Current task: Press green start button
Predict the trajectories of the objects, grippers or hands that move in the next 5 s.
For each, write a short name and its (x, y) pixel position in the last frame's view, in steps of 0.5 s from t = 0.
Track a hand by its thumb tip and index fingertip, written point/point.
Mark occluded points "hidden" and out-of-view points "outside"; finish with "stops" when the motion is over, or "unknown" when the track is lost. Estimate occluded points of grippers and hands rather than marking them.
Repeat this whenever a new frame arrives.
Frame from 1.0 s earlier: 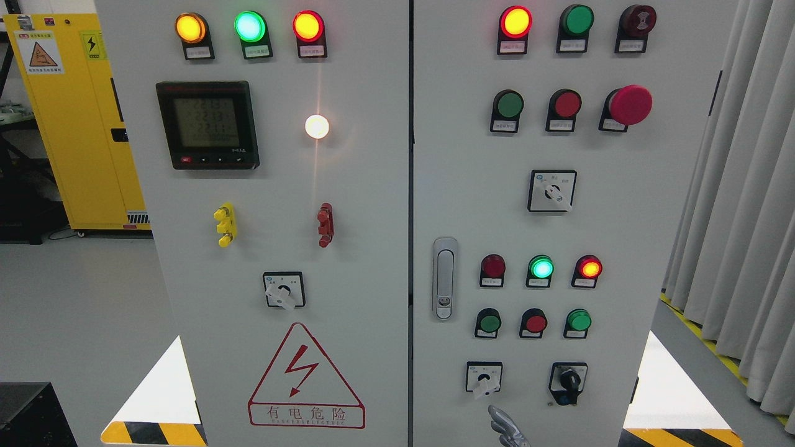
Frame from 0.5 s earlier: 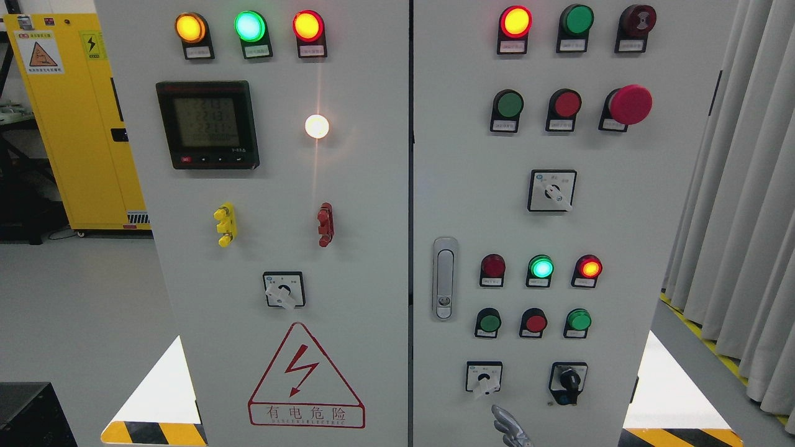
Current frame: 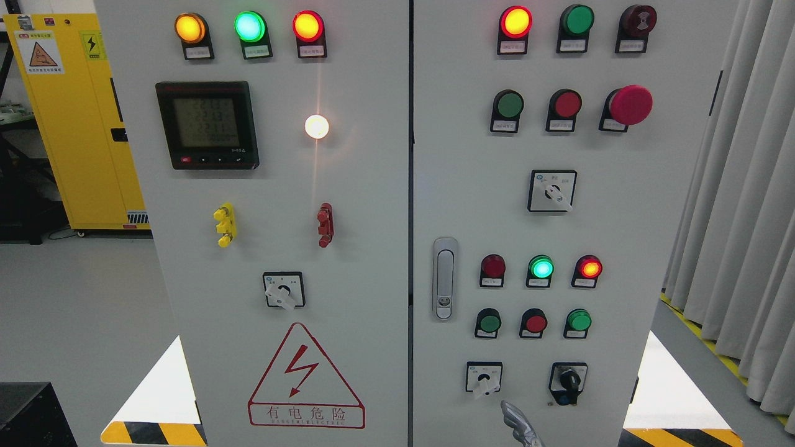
robot hand: (499, 446)/(503, 402) (489, 446)/(496, 402) (481, 439)/(487, 374) (482, 422)/(485, 353) (490, 401)/(488, 339) (493, 391)/(490, 332) (489, 386)/(486, 329) (489, 381)/(487, 325) stops

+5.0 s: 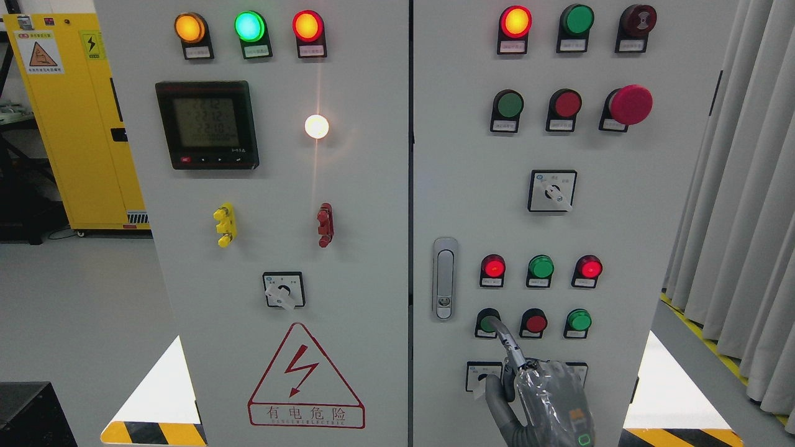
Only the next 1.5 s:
robot hand: (491, 377)/(487, 319) (498, 396)/(497, 337) (503, 411)/(508, 349) (507, 424)/(518, 359)

